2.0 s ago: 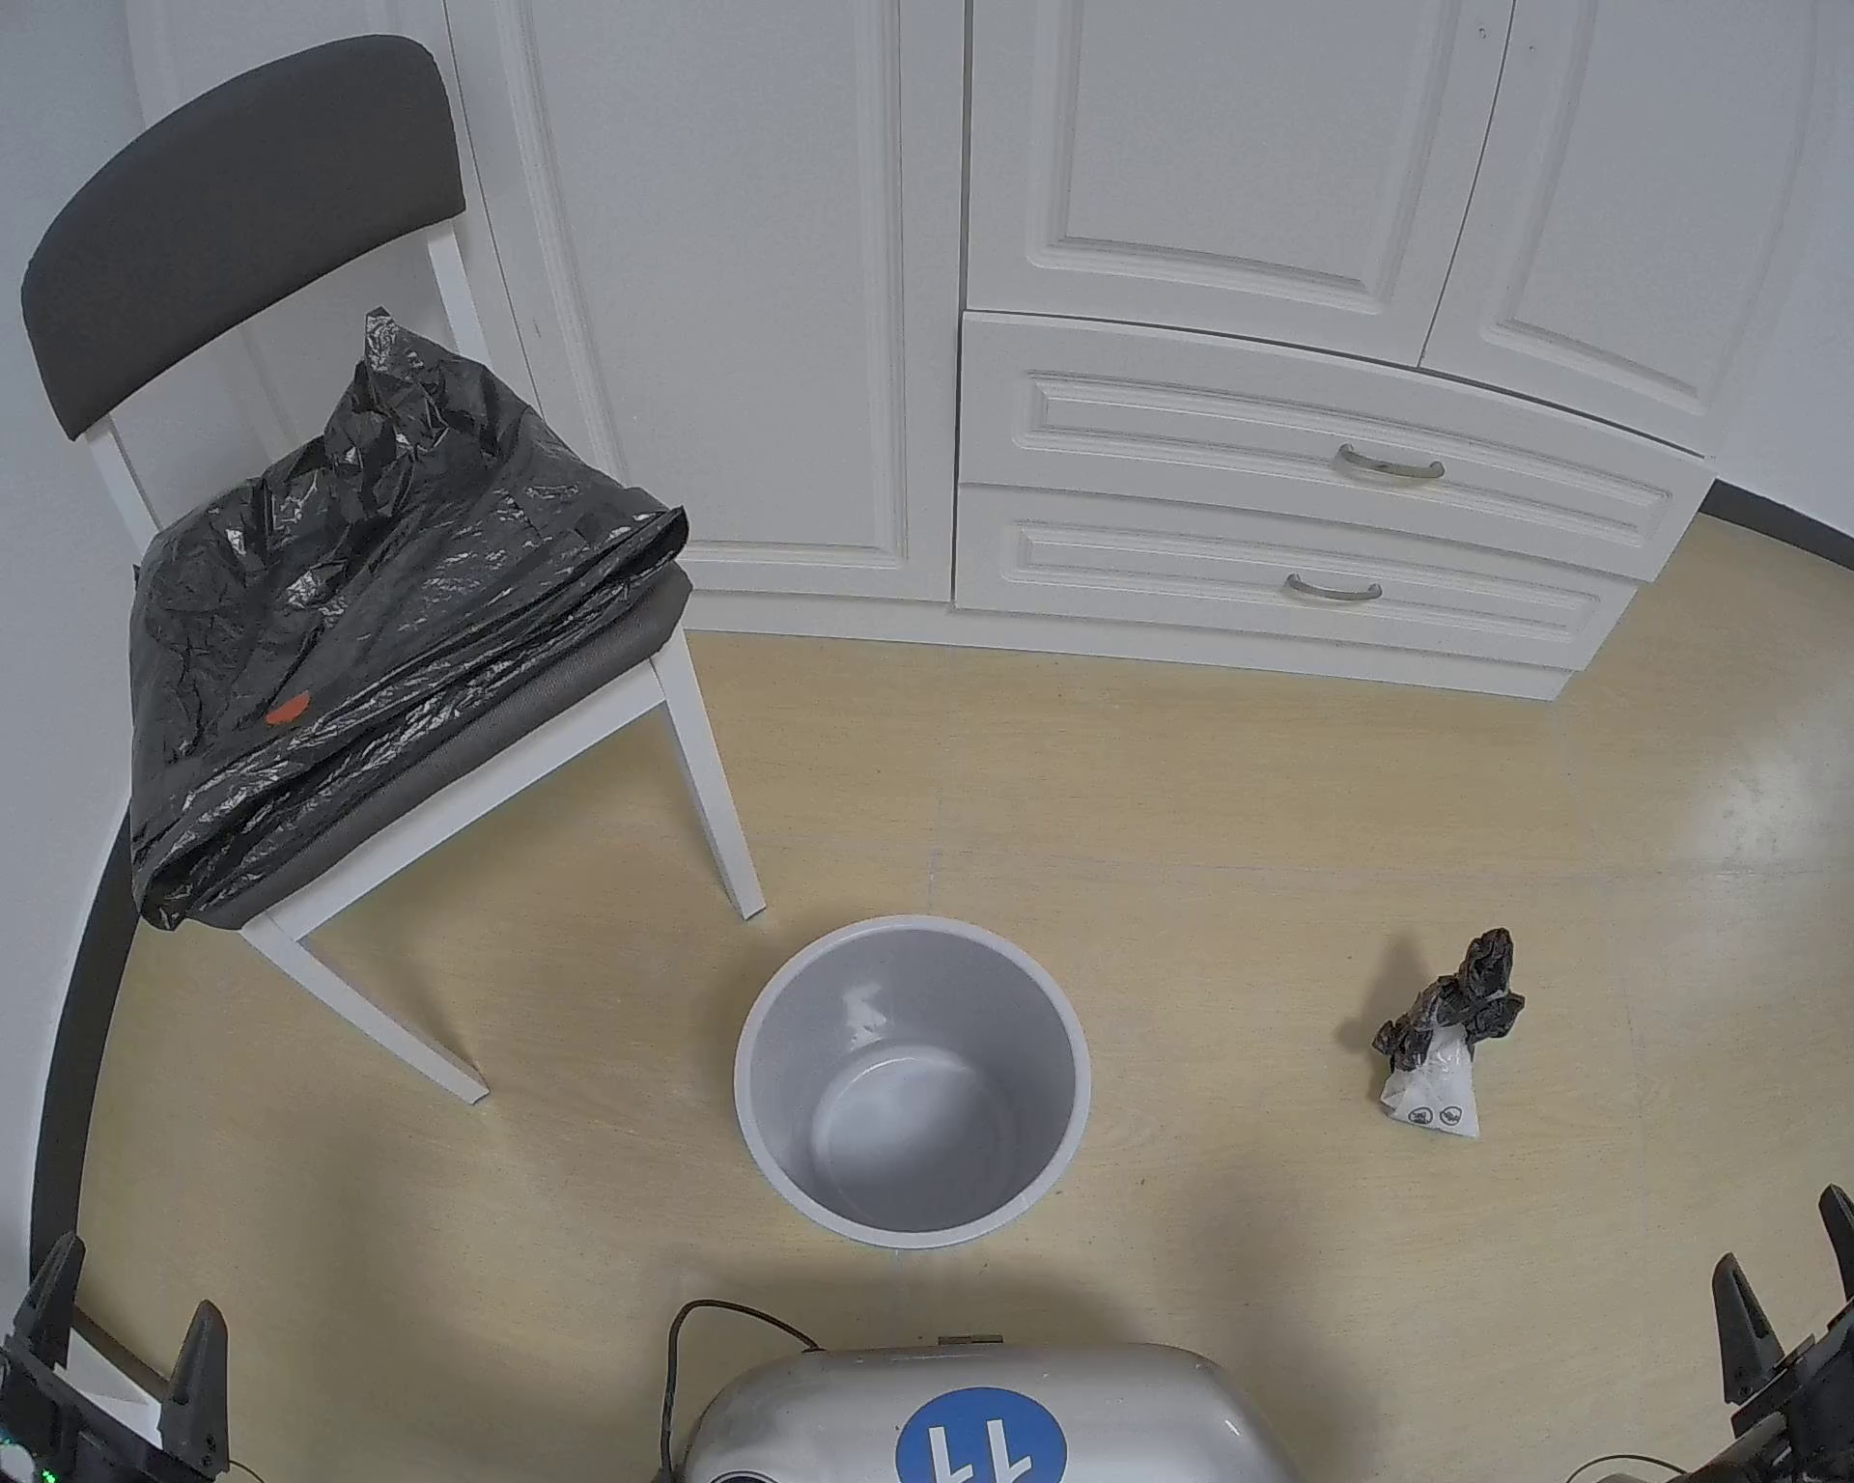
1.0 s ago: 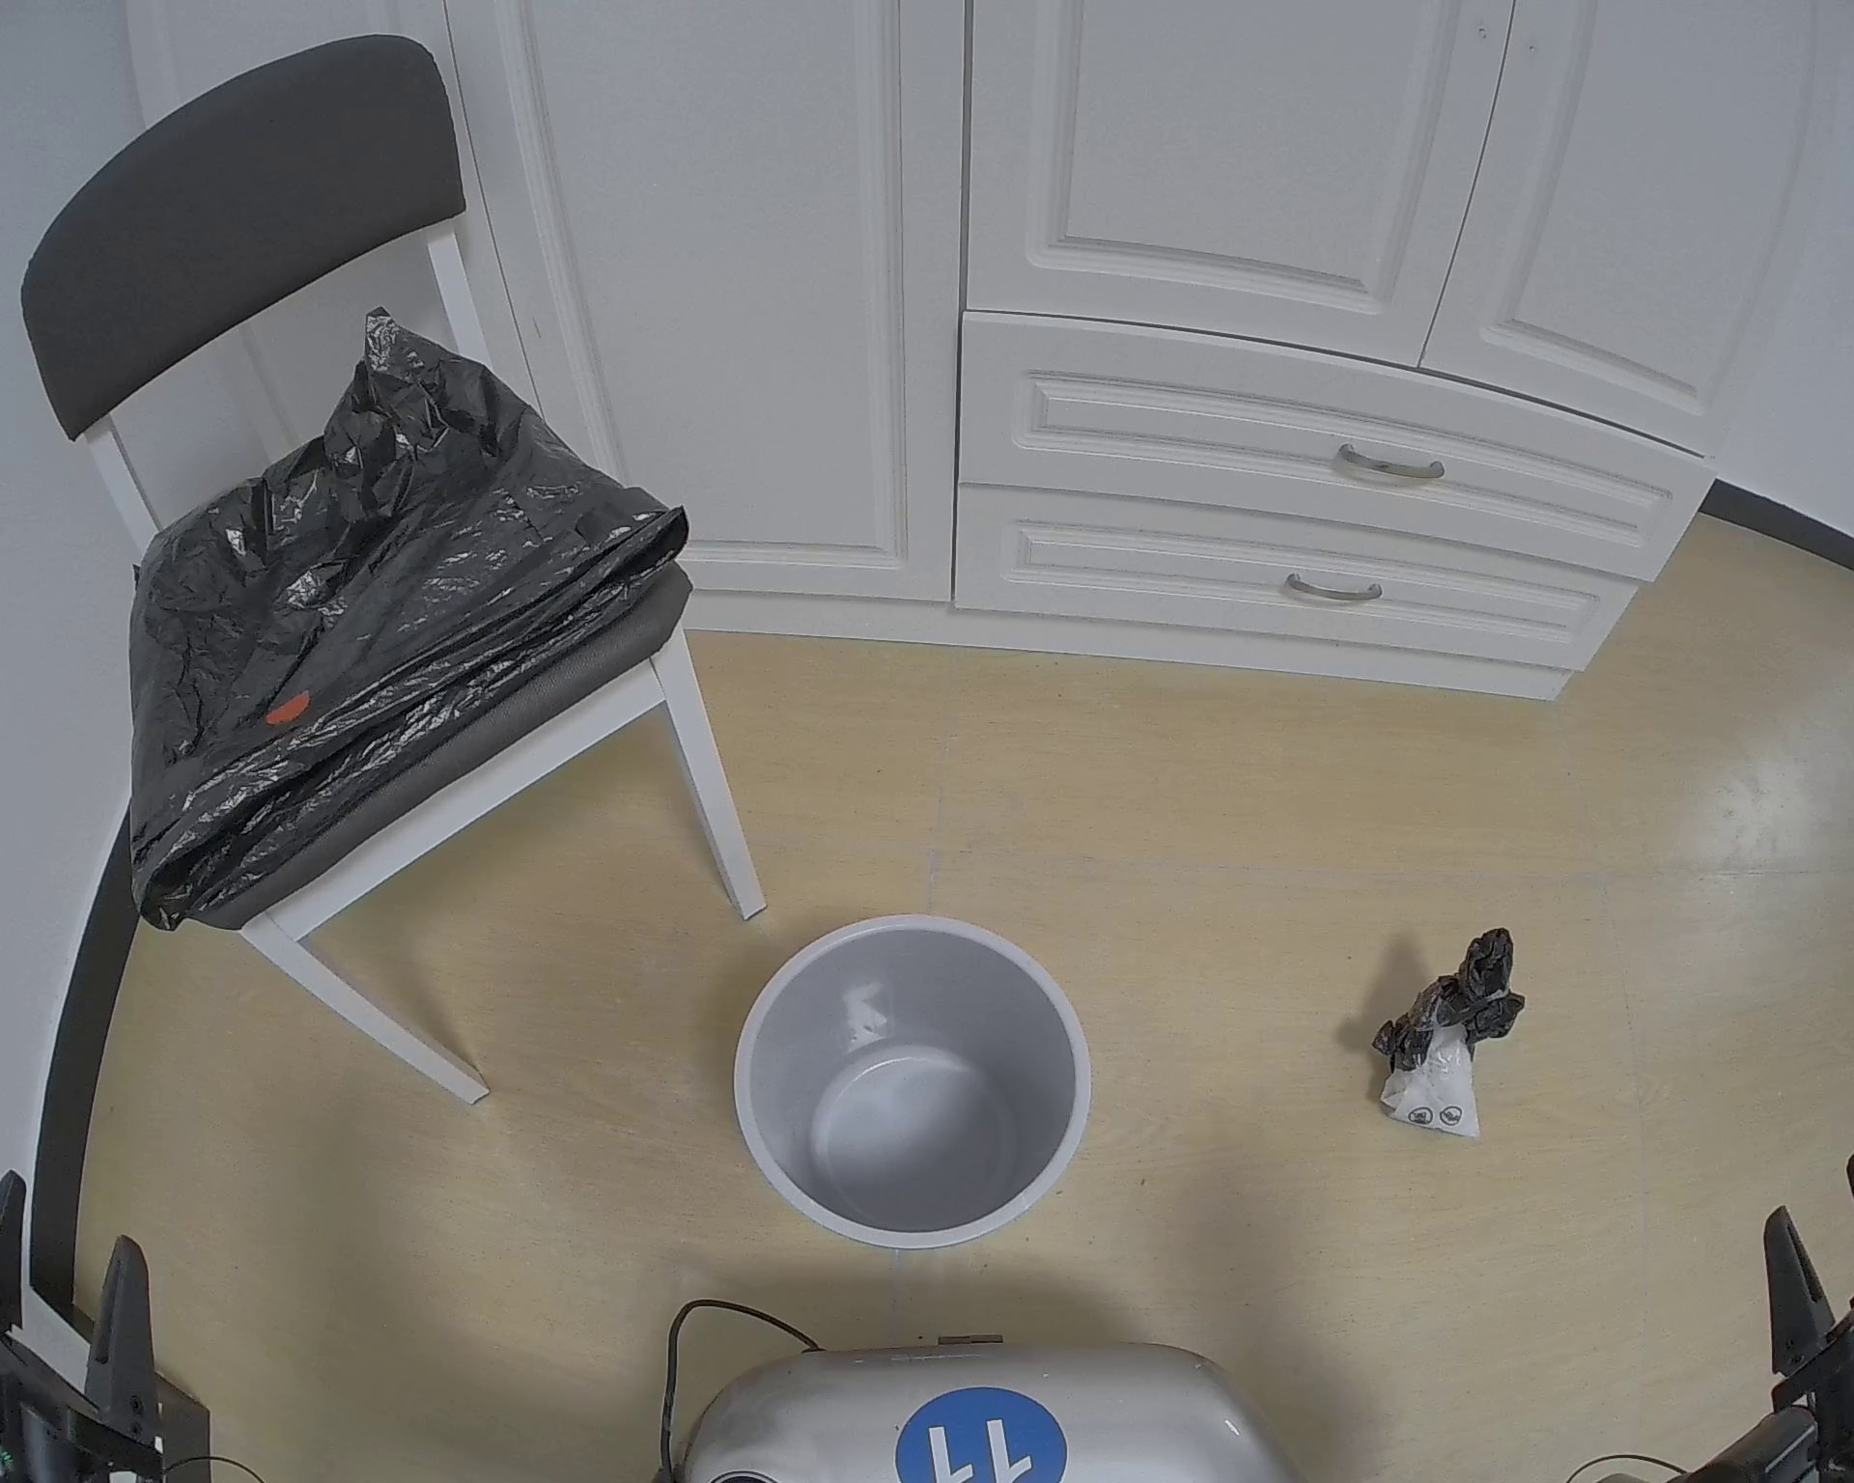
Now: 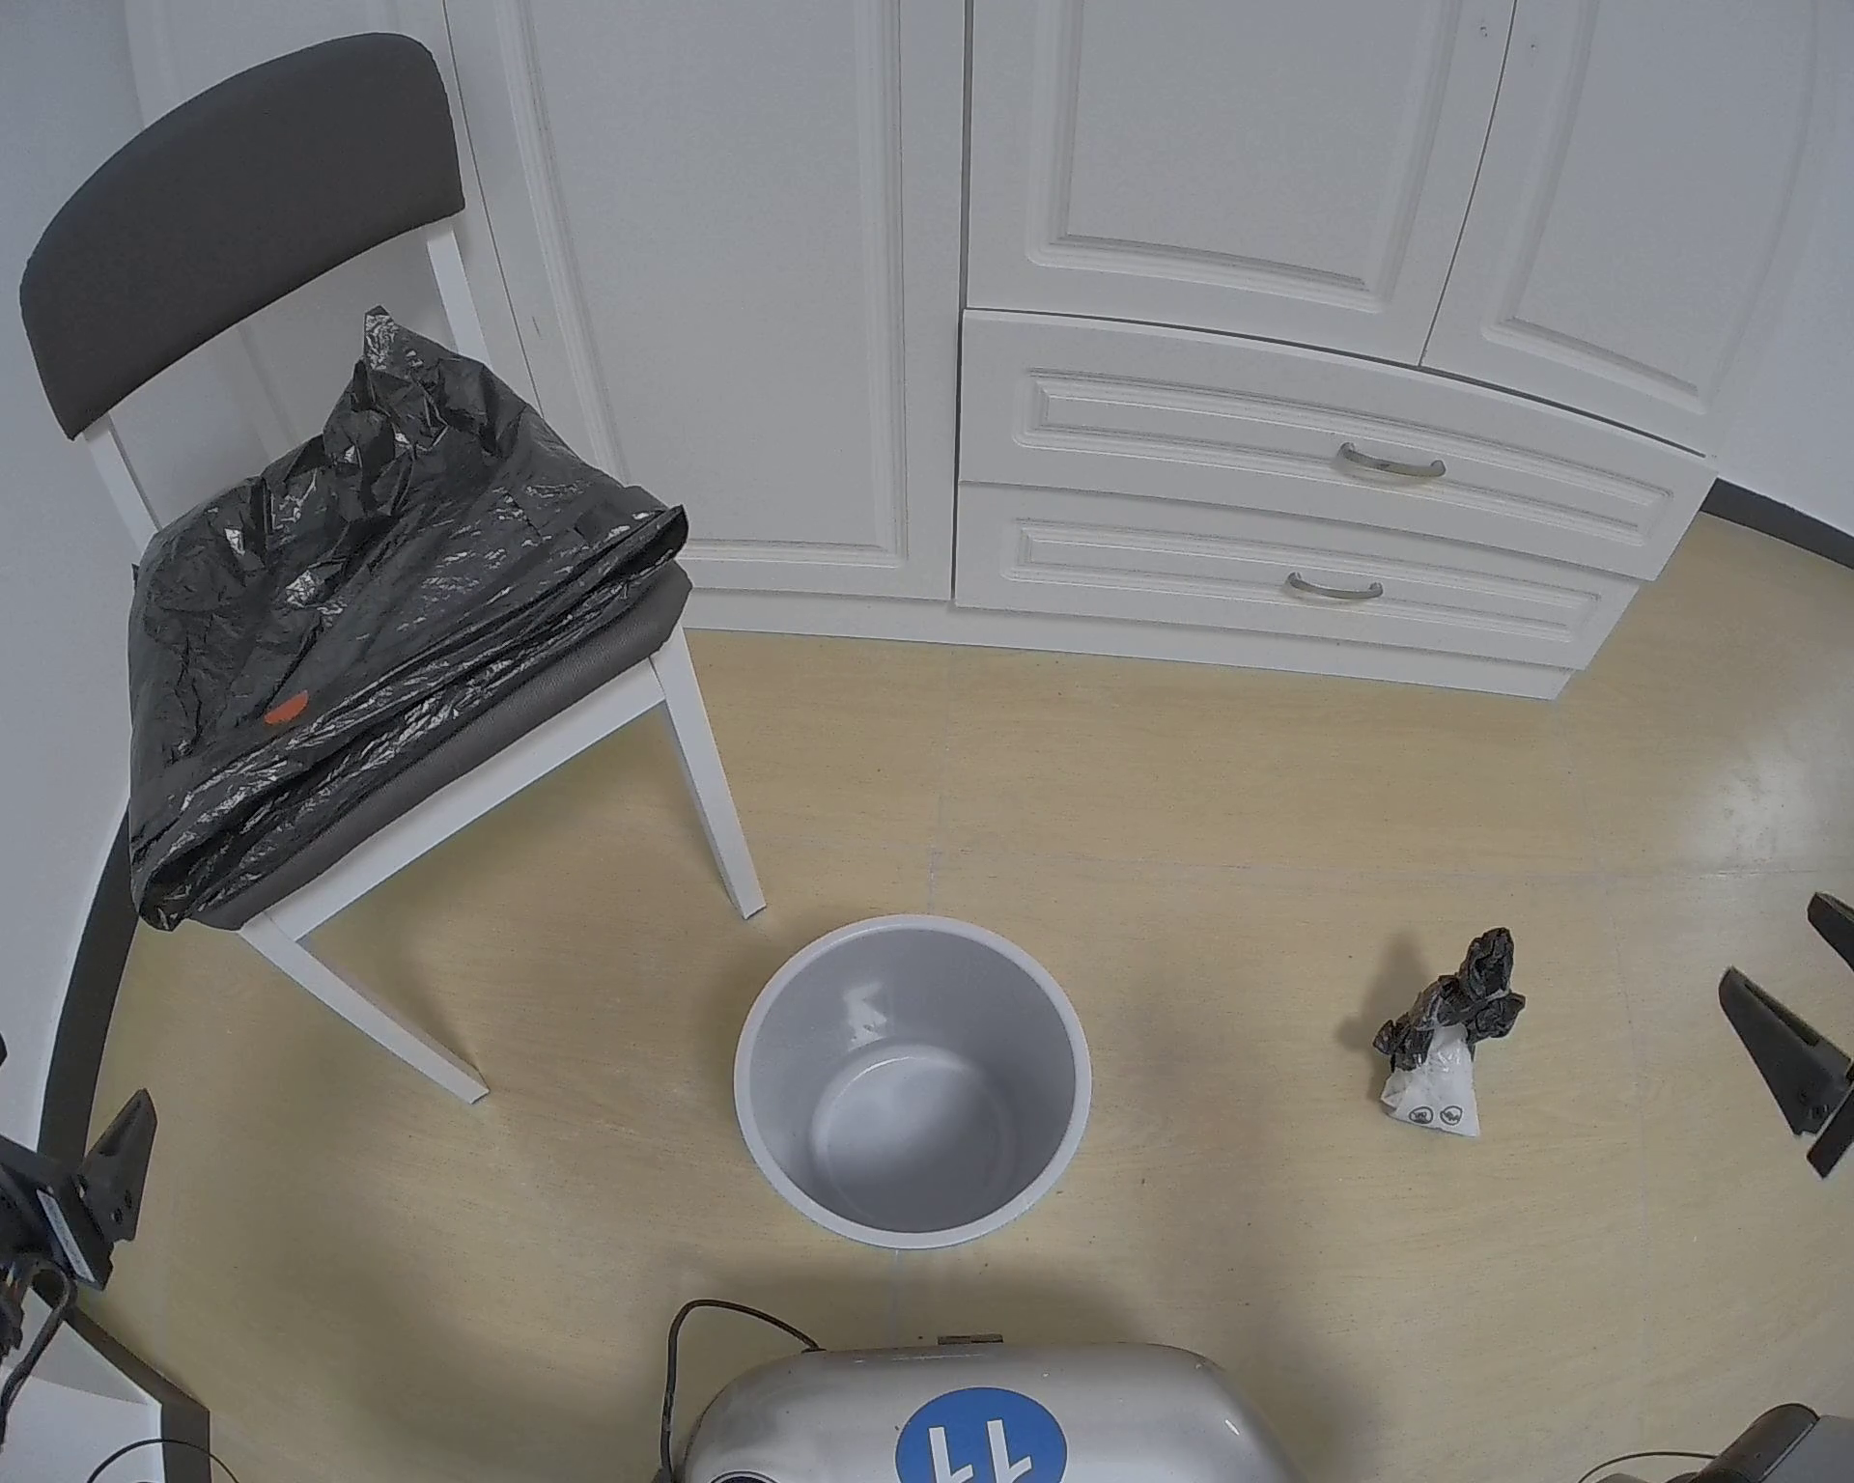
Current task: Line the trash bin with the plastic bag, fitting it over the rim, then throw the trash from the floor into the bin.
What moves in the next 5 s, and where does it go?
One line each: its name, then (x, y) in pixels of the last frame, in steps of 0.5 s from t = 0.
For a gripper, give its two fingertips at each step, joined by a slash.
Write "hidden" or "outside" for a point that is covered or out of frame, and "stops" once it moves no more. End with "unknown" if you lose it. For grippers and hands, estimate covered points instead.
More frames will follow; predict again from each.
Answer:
robot's left gripper: (1, 1046)/(141, 1096) outside/(130, 1009) outside/(127, 993) outside/(125, 944) (32, 857)/(159, 878) (61, 856)/(184, 868) (39, 877)/(155, 861) (35, 836)/(150, 810) (49, 818)/(165, 791) (89, 786)/(96, 784) (124, 784)/(131, 782)
robot's right gripper: (1731, 978)/(1812, 906) (1643, 817)/(1728, 819) (1568, 860)/(1665, 847) (1501, 843)/(1610, 829) (1512, 826)/(1619, 816) (1543, 791)/(1641, 788) (1547, 790)/(1644, 787) (1546, 795)/(1643, 791) (1548, 793)/(1644, 789) (1541, 805)/(1638, 797) (1565, 796)/(1655, 787)

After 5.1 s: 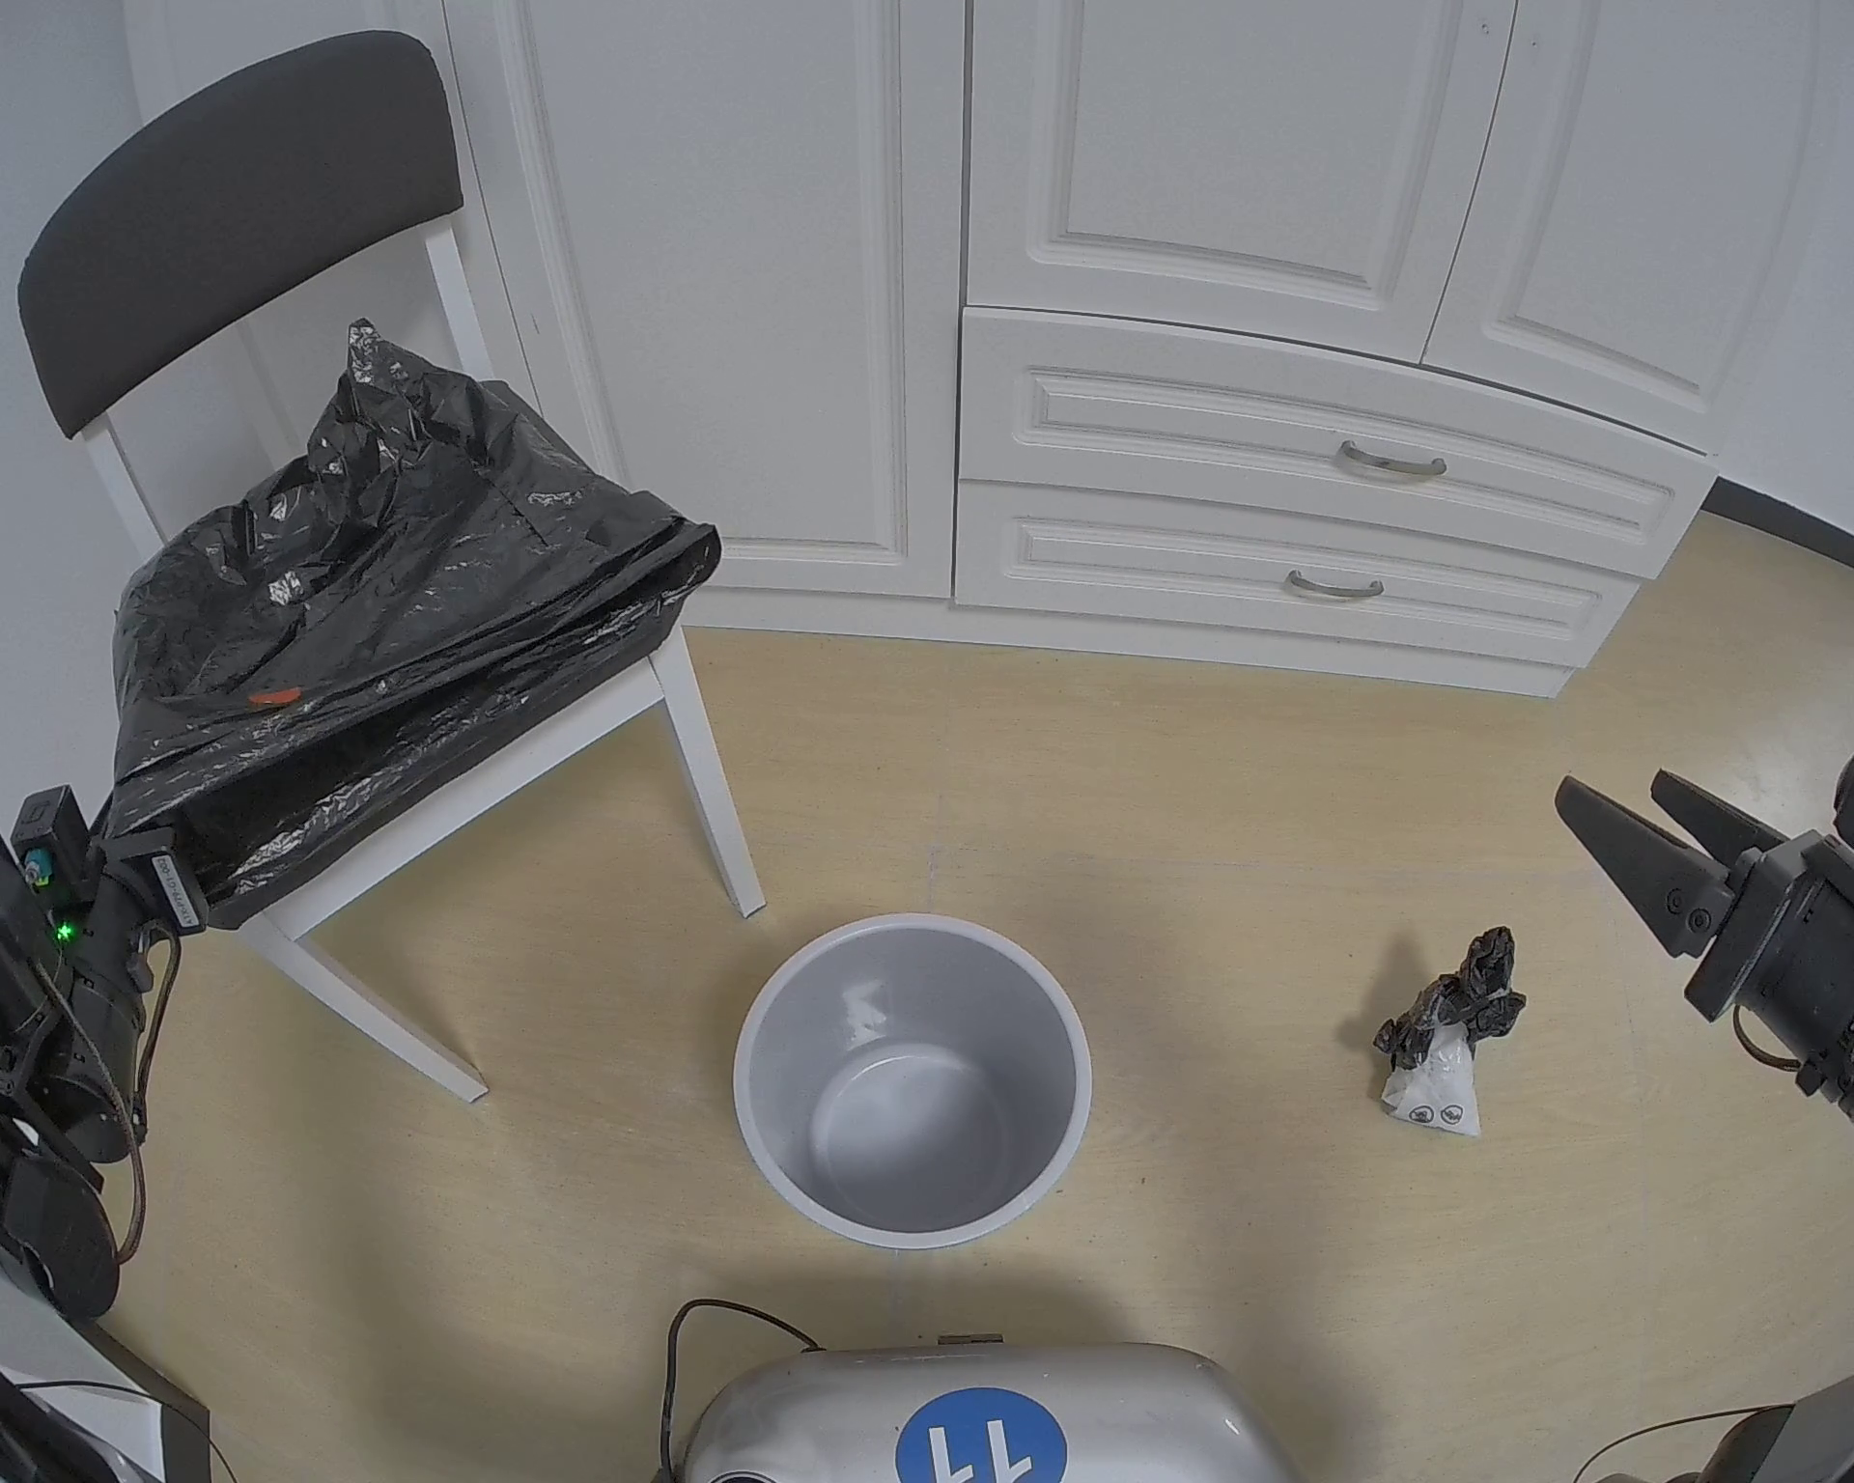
black plastic bag: (380, 614) (388, 618) (438, 633) (516, 663) (568, 681) (585, 713) (557, 732) (510, 739) (513, 741) (520, 741) (513, 727)
robot's left gripper: (125, 794)/(132, 792) (151, 752)/(159, 751) (243, 655)/(252, 655) (300, 595)/(310, 596) (274, 509)/(283, 508) (275, 479)/(283, 478) (266, 463)/(274, 462) (237, 426)/(245, 424) (250, 431)/(258, 429) (266, 439)/(274, 437) (269, 436)/(277, 434)
robot's right gripper: (1572, 791)/(1660, 782) (1579, 784)/(1668, 777) (1571, 801)/(1666, 781) (1485, 917)/(1598, 857) (1373, 1052)/(1500, 959) (1325, 1089)/(1456, 986) (1130, 1185)/(1289, 1053) (928, 1245)/(1099, 1146) (850, 1252)/(1016, 1174) (822, 1132)/(1001, 1087) (815, 991)/(993, 990)

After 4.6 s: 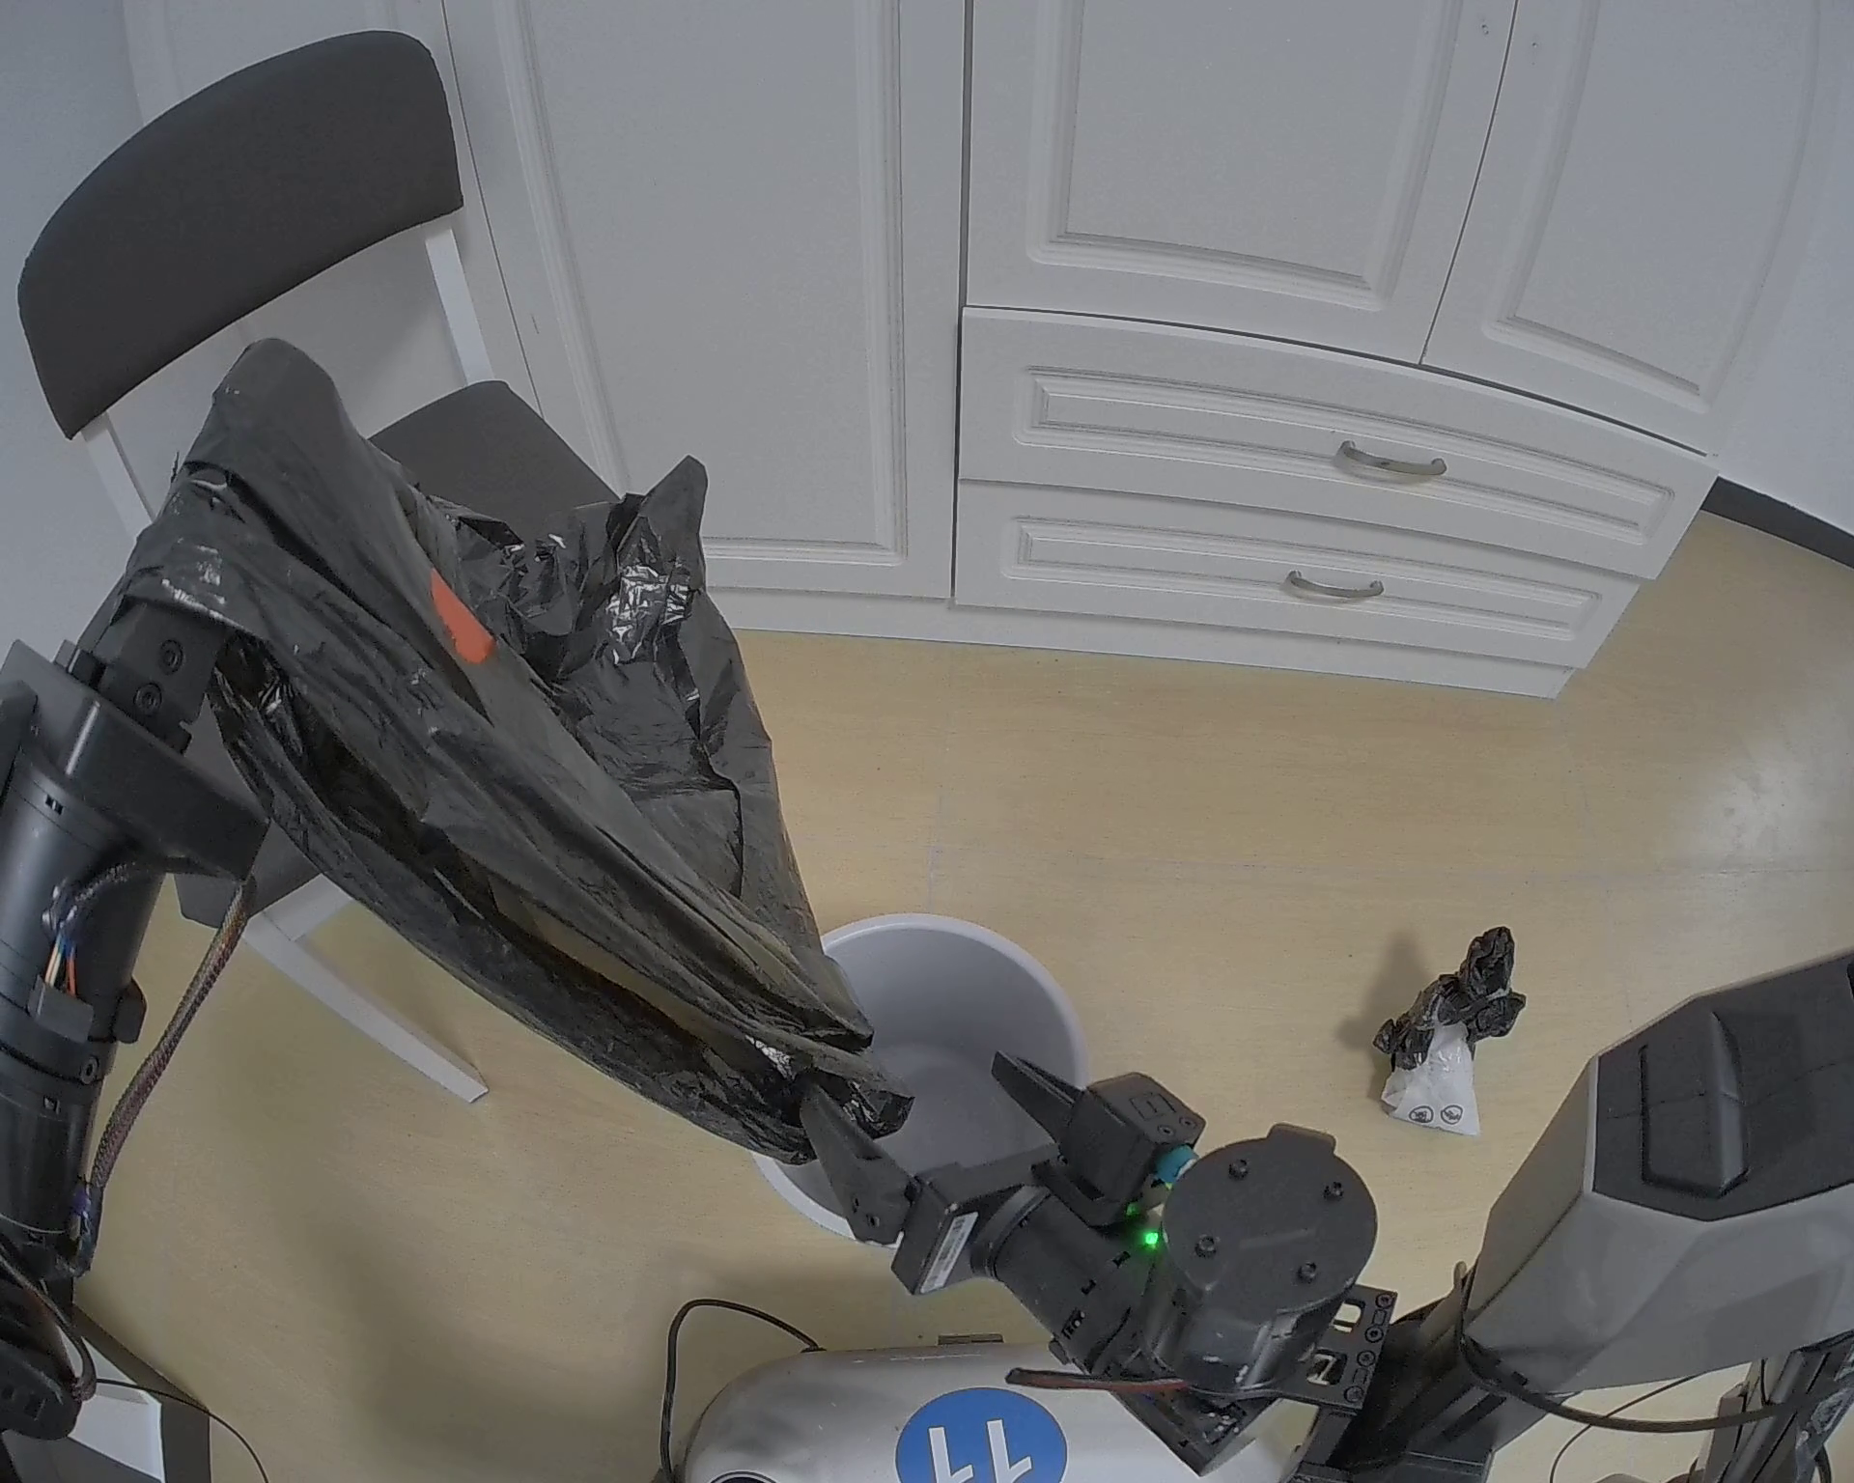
black plastic bag: (521, 741) (511, 723) (500, 711) (495, 711) (524, 739) (604, 791) (819, 872) (1002, 933) (1016, 1050) (1018, 1098) (992, 1076)
robot's left gripper: (267, 439)/(275, 437) (265, 432)/(274, 431) (231, 378)/(238, 375) (231, 380)/(239, 376) (238, 386)/(246, 383) (304, 469)/(312, 467) (395, 645)/(405, 648) (536, 853)/(547, 858) (604, 974)/(615, 980) (576, 988)/(586, 993) (519, 966)/(529, 971)
robot's right gripper: (818, 1096)/(998, 1063) (814, 991)/(991, 993) (815, 1030)/(985, 1030) (810, 1004)/(977, 1014) (885, 998)/(921, 1000) (985, 909)/(994, 910) (1294, 818)/(1302, 818) (1439, 815)/(1446, 814) (1427, 981)/(1436, 976) (1474, 1081)/(1481, 1075) (1490, 1098)/(1497, 1091)

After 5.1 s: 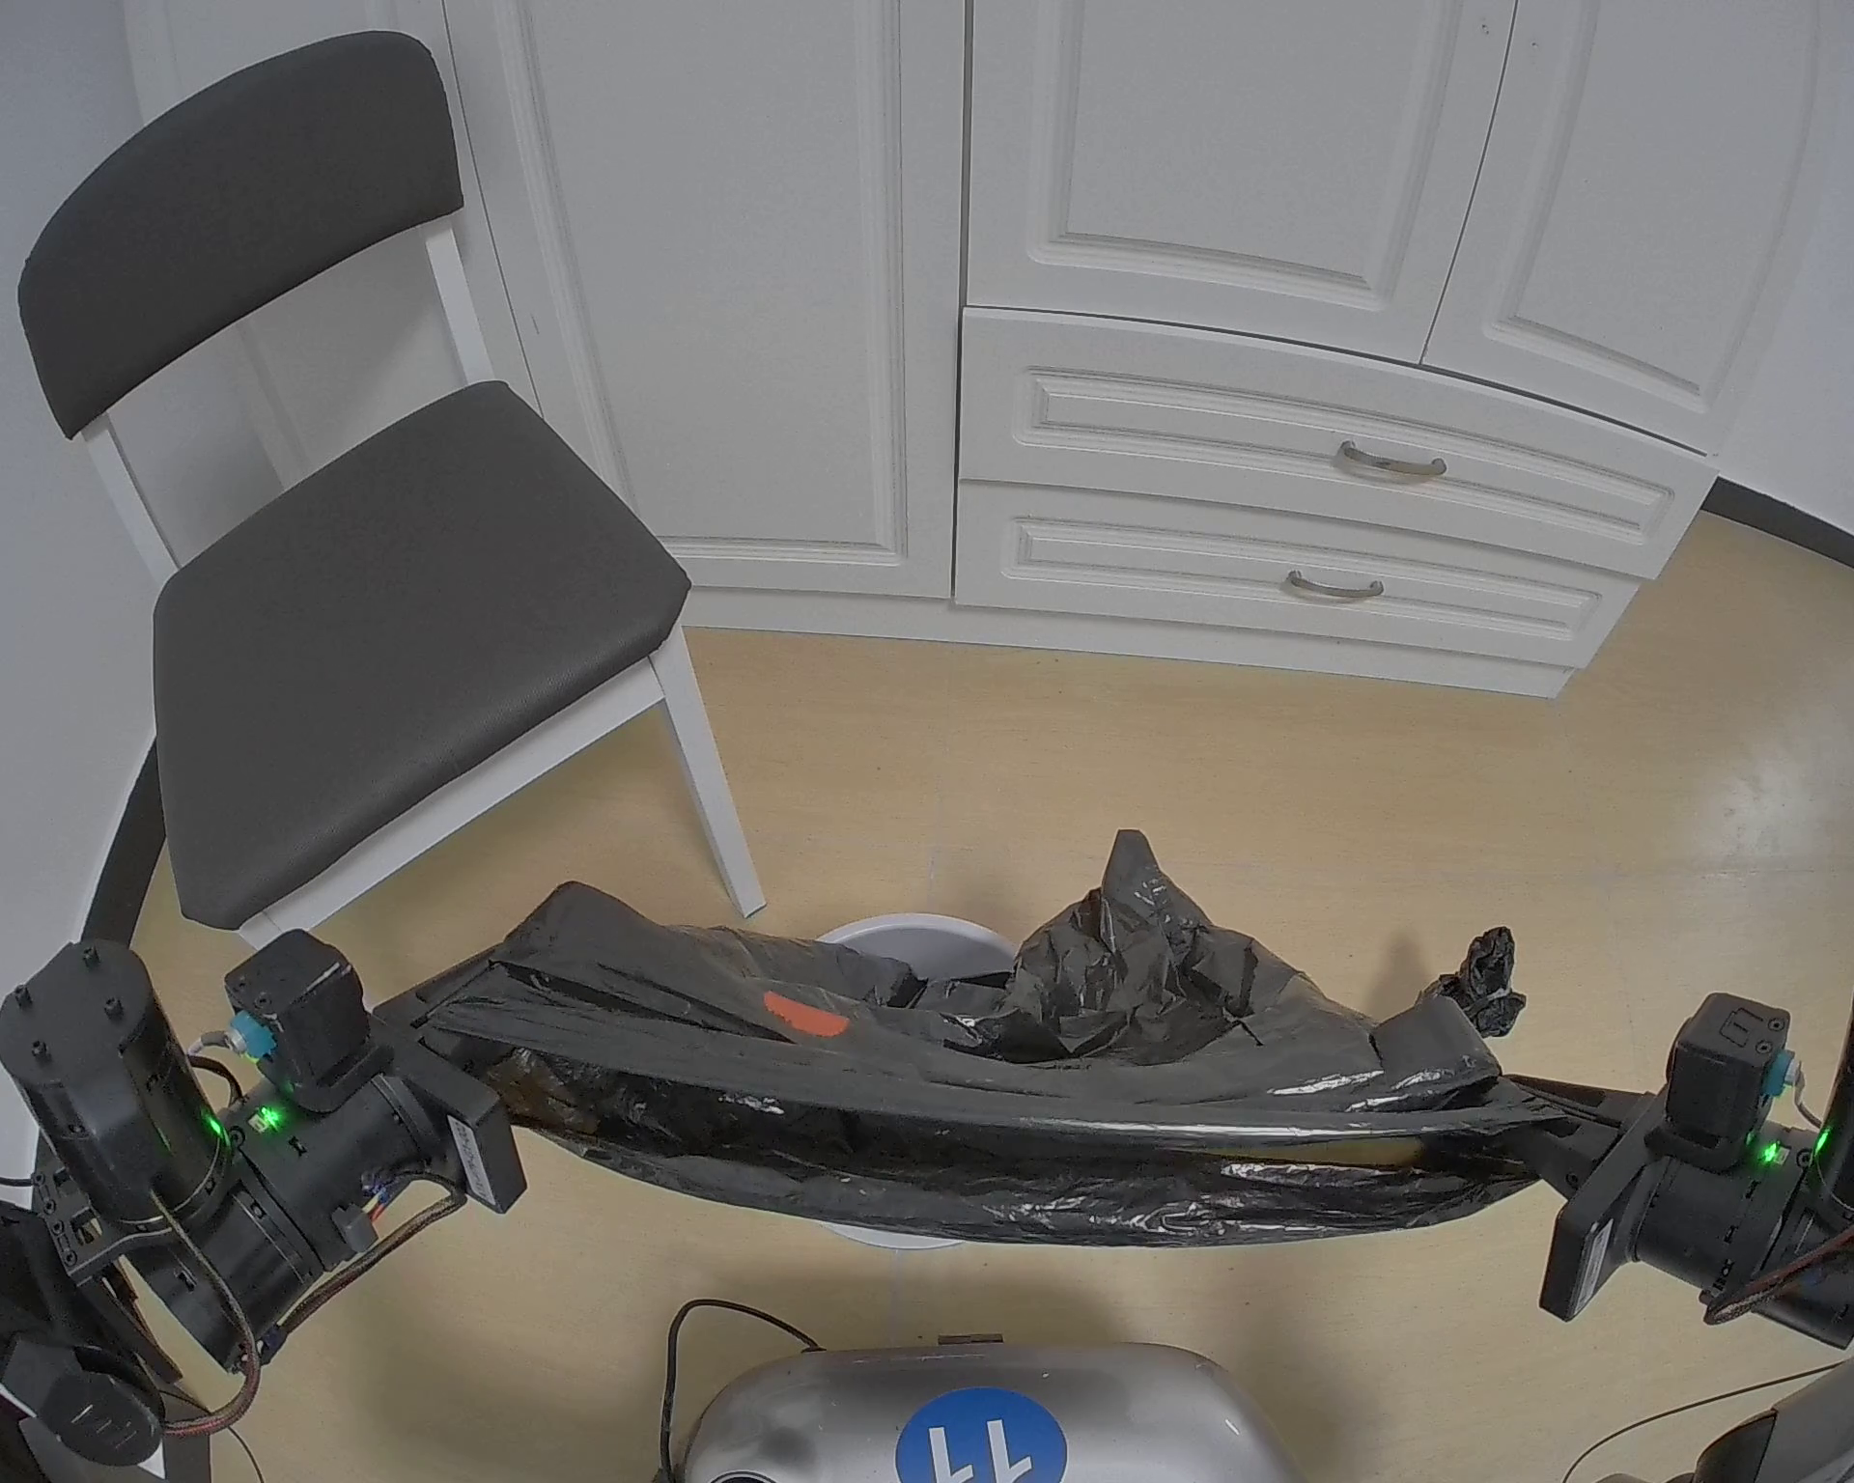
black plastic bag: (985, 1075) (1034, 1144) (963, 1144) (892, 1144) (848, 1141) (904, 1120) (1003, 1088) (1064, 1064) (1095, 1051) stops
robot's left gripper: (518, 954)/(528, 959) (646, 969)/(657, 977) (833, 1023)/(843, 1033) (874, 1066)/(885, 1076) (868, 1060)/(879, 1069) (949, 1105)/(959, 1112) (1041, 979)/(1051, 979) (1111, 893)/(1119, 892) (1101, 855)/(1108, 854) (1100, 838)/(1107, 837) (1130, 847)/(1137, 845)
robot's right gripper: (1487, 1099)/(1495, 1092) (1433, 1037)/(1441, 1029) (1241, 1053)/(1249, 1046) (1034, 1153)/(1042, 1147) (1004, 1155)/(1012, 1152) (1115, 1088)/(1121, 1086) (1283, 975)/(1288, 976) (1354, 904)/(1358, 904) (1323, 959)/(1327, 957) (1300, 997)/(1305, 994) (1347, 1000)/(1351, 996)

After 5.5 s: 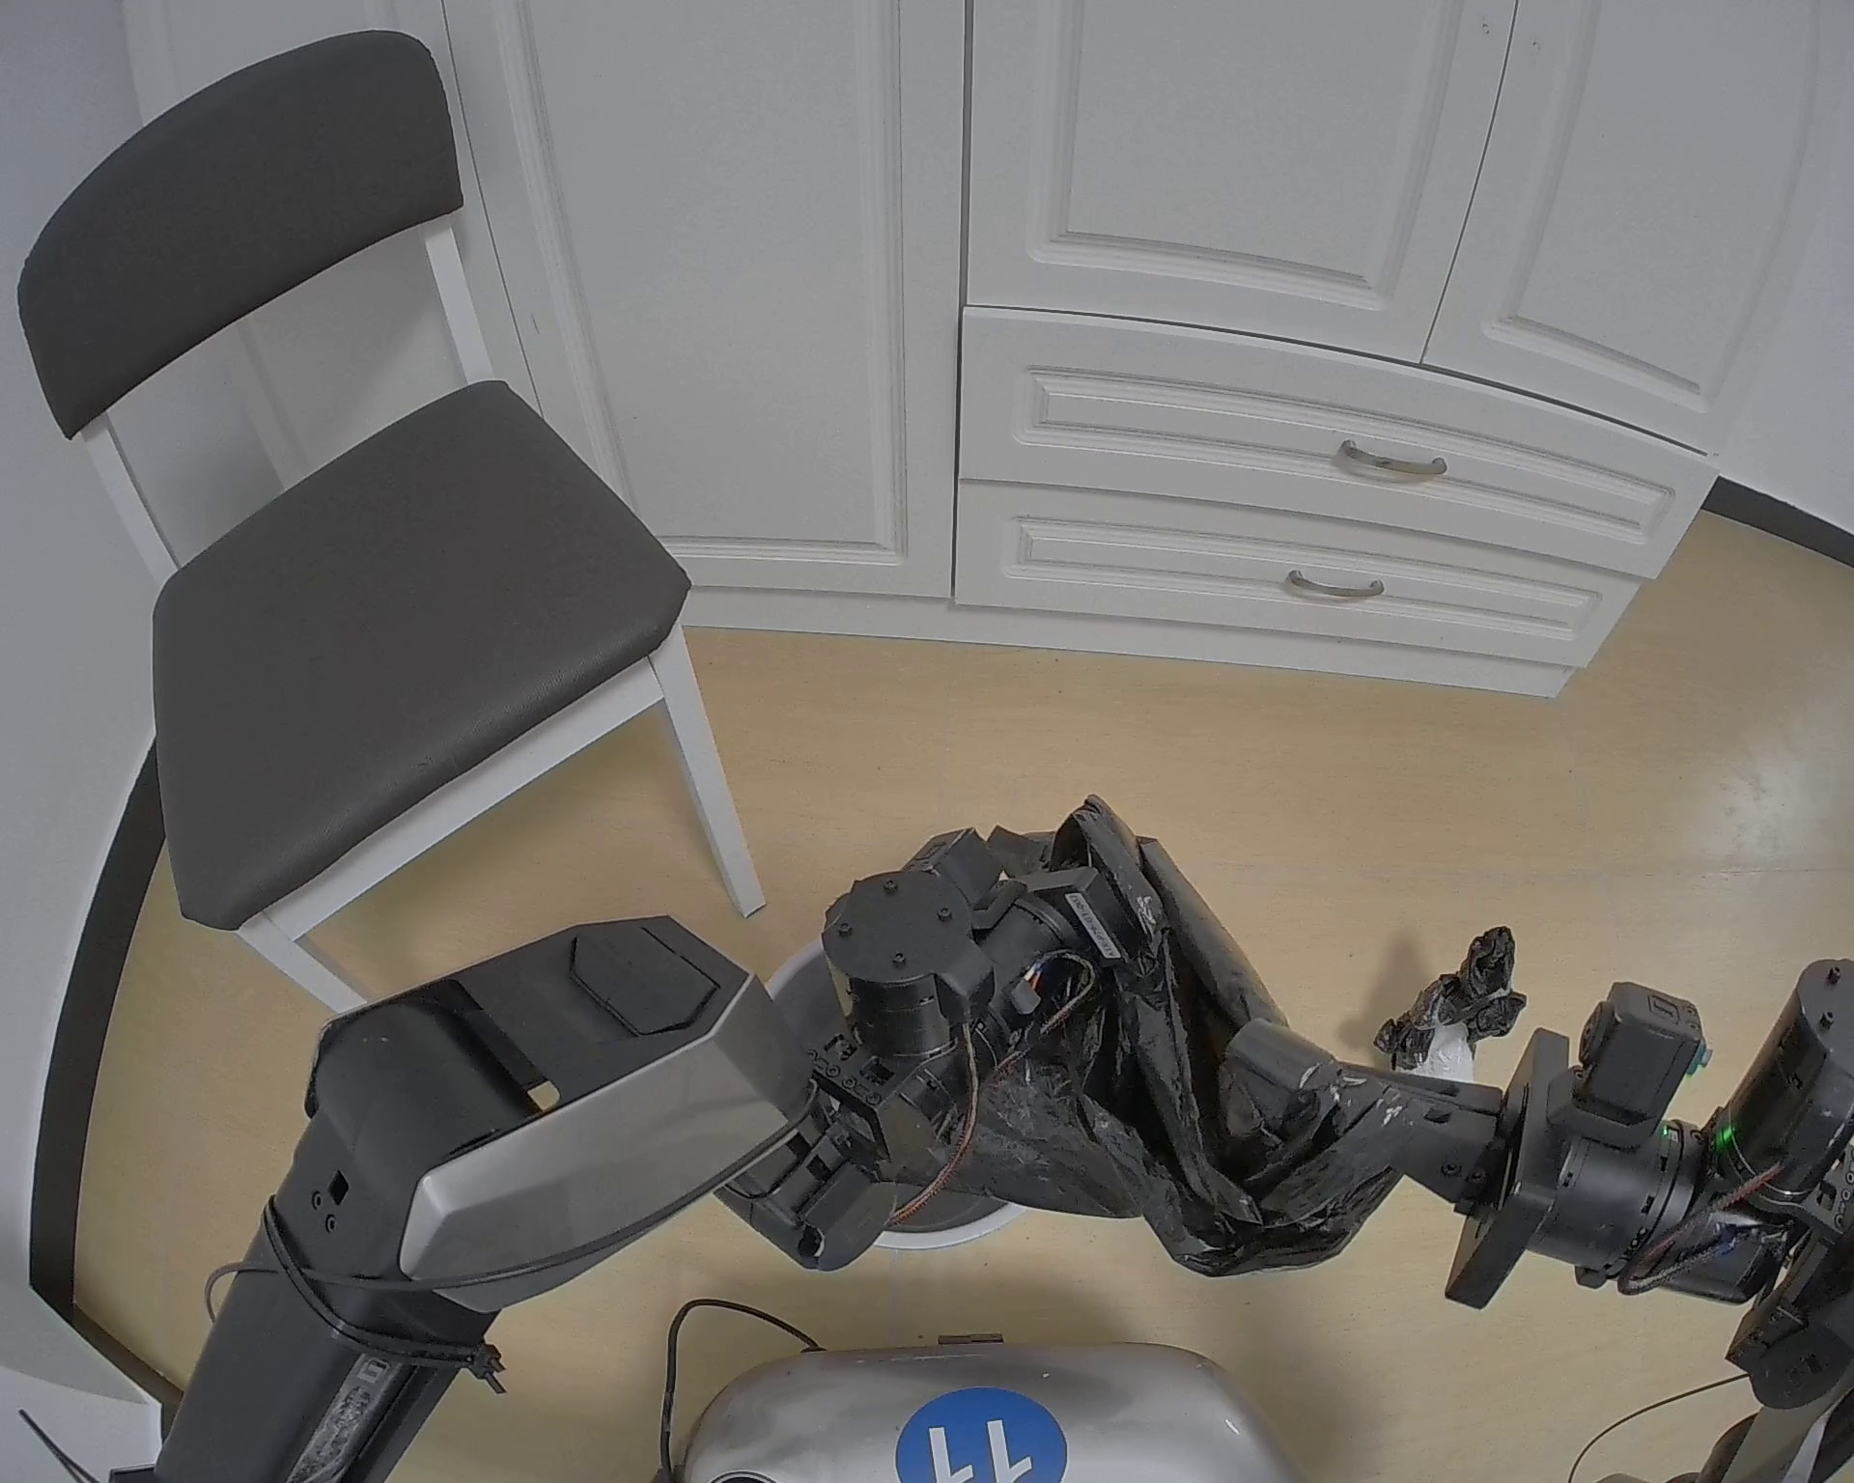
black plastic bag: (1115, 1057) (1056, 1085) (997, 1105) (941, 1098) (880, 1067) (828, 1033) (814, 993) (812, 999) (876, 1069) (989, 1031) (1057, 1002)
robot's left gripper: (1106, 825)/(1112, 823) (1036, 898)/(1043, 896) (875, 962)/(883, 961) (794, 982)/(802, 982) (764, 937)/(772, 936) (699, 803)/(707, 802) (668, 749)/(676, 747) (688, 828)/(696, 829) (834, 947)/(842, 949) (876, 823)/(884, 820) (974, 779)/(982, 777)
robot's right gripper: (1313, 1091)/(1317, 1084) (1244, 1117)/(1248, 1111) (1074, 998)/(1080, 999) (962, 934)/(966, 937) (867, 1015)/(871, 1017) (879, 1012)/(884, 1014) (936, 992)/(940, 994) (1016, 1037)/(1021, 1038) (1123, 1050)/(1127, 1050) (1265, 923)/(1268, 924) (1350, 872)/(1352, 873)

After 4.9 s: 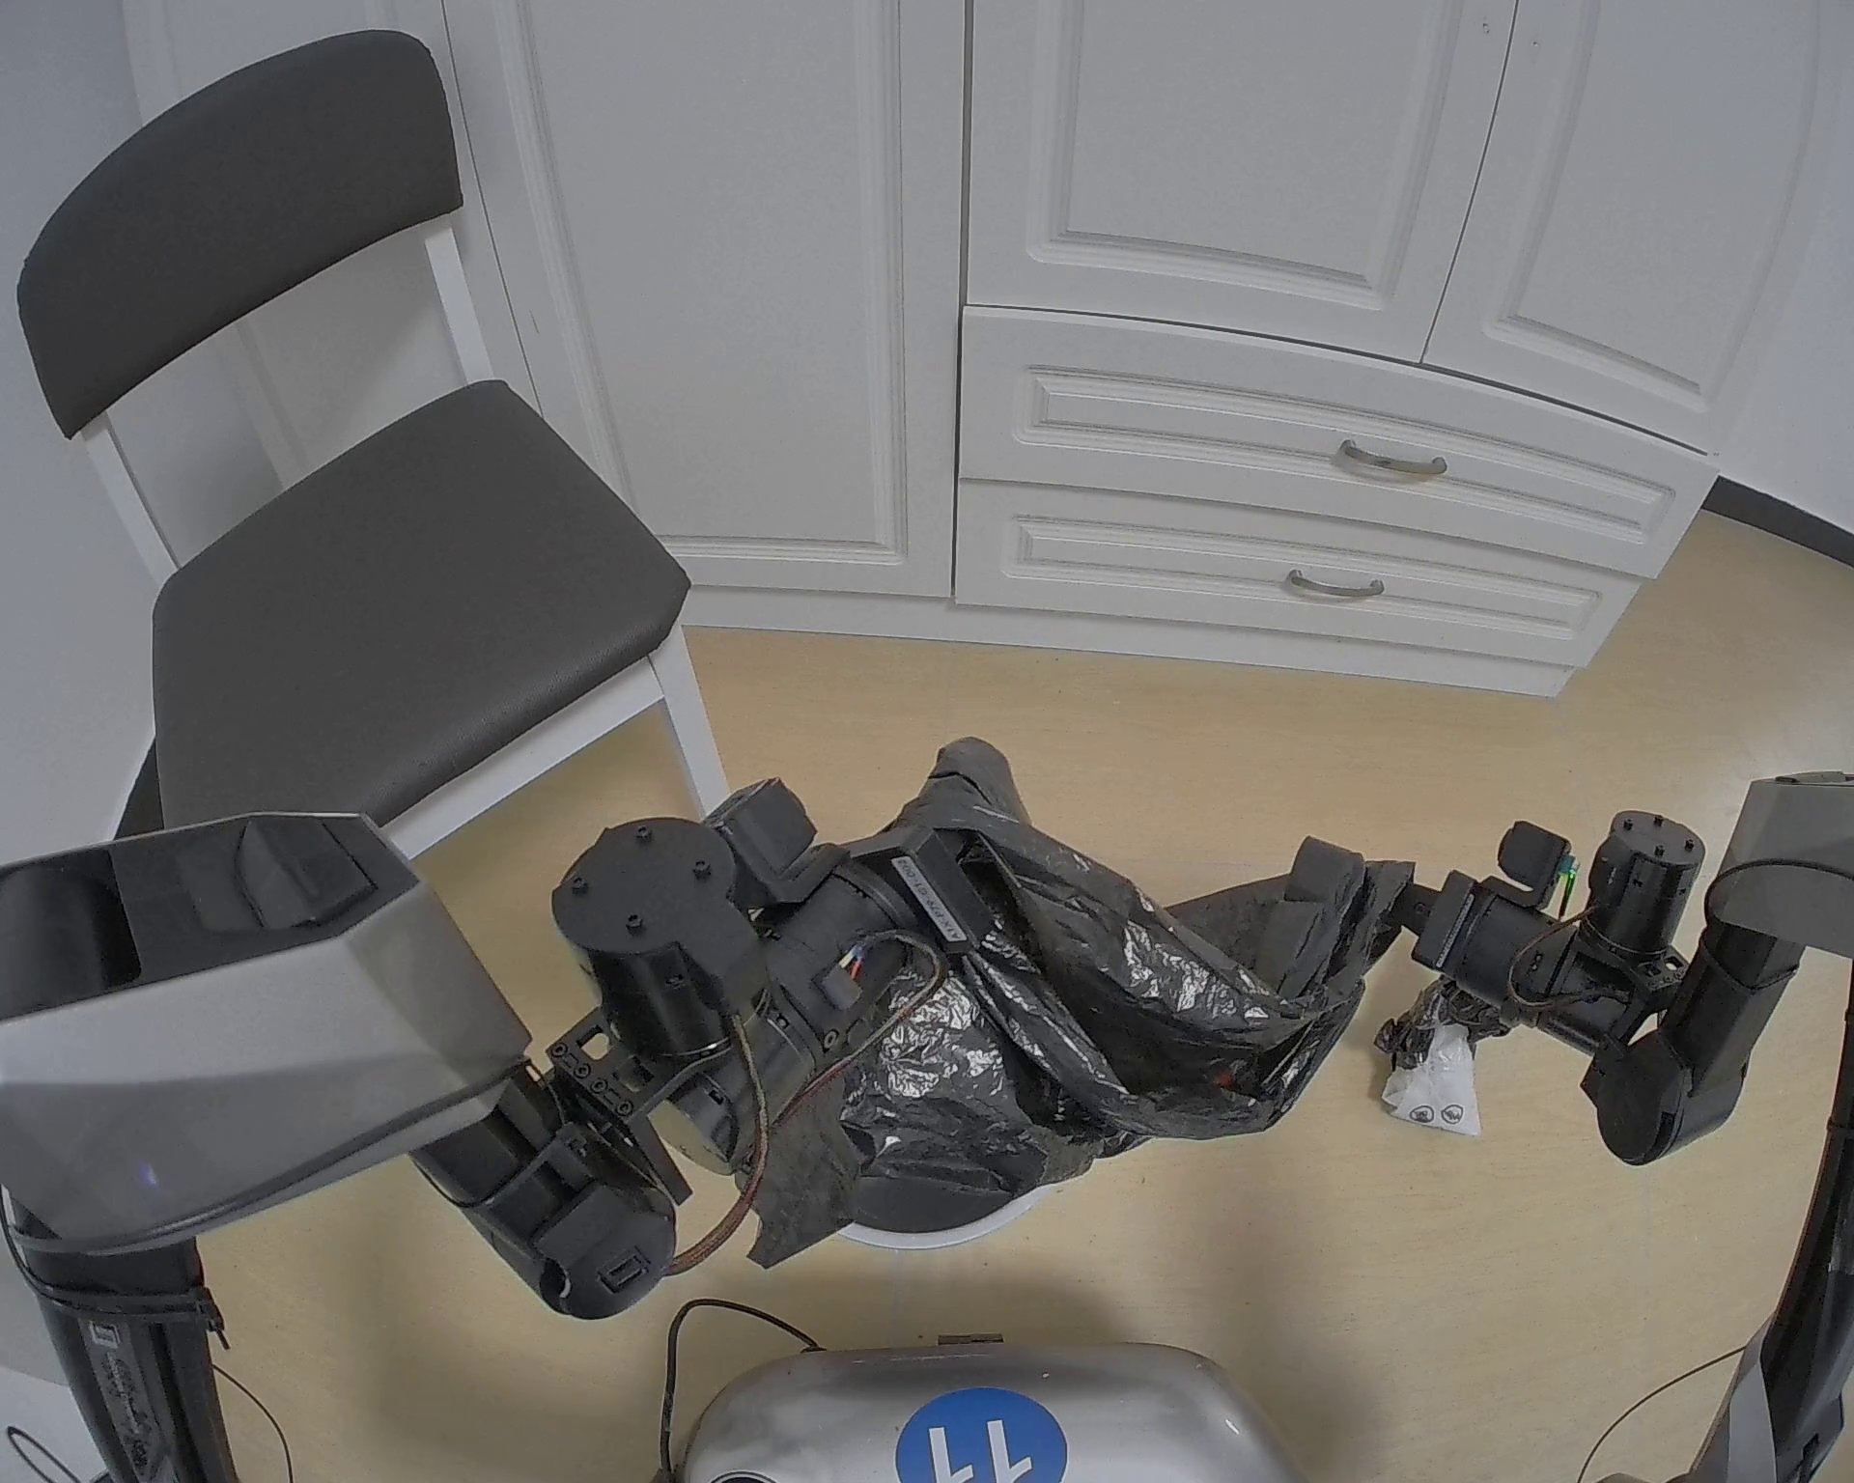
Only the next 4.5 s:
black plastic bag: (1052, 1005) (1083, 991) (1048, 1013) (1009, 1010) (1007, 1036) (1003, 1071) (939, 1082) (880, 1094) (831, 1084) (788, 1051)
robot's left gripper: (962, 787)/(970, 785) (1008, 753)/(1015, 751) (998, 793)/(1004, 791) (1018, 756)/(1023, 754) (994, 797)/(1000, 796) (918, 888)/(924, 887) (734, 994)/(741, 994) (643, 1004)/(651, 1005) (615, 935)/(623, 935) (532, 818)/(539, 817)
robot's right gripper: (1346, 876)/(1348, 877) (1353, 854)/(1356, 855) (1248, 908)/(1250, 907) (1153, 1043)/(1156, 1040) (1096, 1145)/(1100, 1141) (1097, 1024)/(1102, 1023) (1083, 824)/(1087, 827) (936, 959)/(941, 962) (892, 1034)/(898, 1035) (921, 1023)/(927, 1025)

